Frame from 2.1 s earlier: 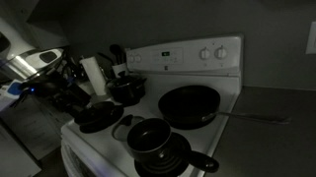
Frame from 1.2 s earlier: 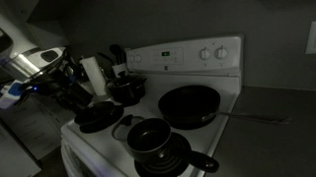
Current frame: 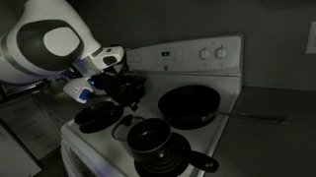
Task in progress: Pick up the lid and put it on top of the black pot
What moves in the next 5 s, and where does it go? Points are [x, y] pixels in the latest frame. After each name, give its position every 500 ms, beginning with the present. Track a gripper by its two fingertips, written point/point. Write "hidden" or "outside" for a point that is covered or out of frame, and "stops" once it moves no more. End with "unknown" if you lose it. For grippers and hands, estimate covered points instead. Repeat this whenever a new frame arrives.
glass lid with black knob: [129, 128] [129, 128] [129, 128] [129, 128] [129, 128] [129, 128] [129, 128] [129, 128] [129, 128] [130, 128] [132, 120]
gripper: [135, 109]/[122, 103] [140, 105]/[125, 101] [131, 112]/[119, 107] [128, 120]/[120, 114] [135, 116]/[123, 111] [135, 122]/[120, 119] [135, 130]/[120, 126] [135, 126]/[123, 120] [136, 125]/[125, 119] [134, 123]/[128, 120] [136, 114]/[130, 113]

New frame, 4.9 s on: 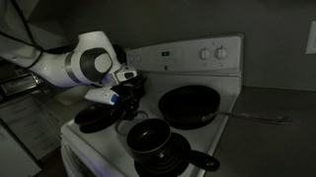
glass lid with black knob: [132, 122] [134, 108] [130, 101] [118, 112] [130, 129] [149, 125] [147, 119] [145, 127] [146, 130] [149, 128] [146, 128]
gripper: [136, 115]/[130, 114] [138, 100]/[131, 100] [134, 91]/[128, 92] [123, 100]/[118, 101] [133, 118]/[131, 115] [152, 114]/[149, 109] [148, 112]/[146, 105] [146, 123]/[145, 115] [147, 123]/[146, 115] [153, 123]/[150, 116] [152, 122]/[149, 115]

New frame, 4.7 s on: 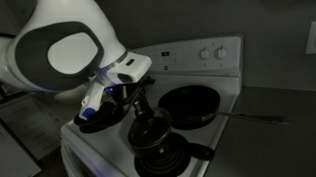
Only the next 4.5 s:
glass lid with black knob: [150, 127] [143, 130] [135, 133] [133, 138] [137, 140] [142, 140] [146, 138] stops
black saucepan with long handle: [157, 139] [151, 140] [144, 141] [142, 144] [146, 146] [152, 146] [155, 143] stops
gripper: [153, 122]/[150, 114] [146, 125]/[143, 117] [139, 129]/[136, 121] [136, 136]/[133, 129] [142, 136]/[140, 130] [146, 136]/[145, 130] [152, 133]/[151, 127] [151, 132]/[149, 122] [148, 125]/[145, 115] [147, 102]/[141, 96]

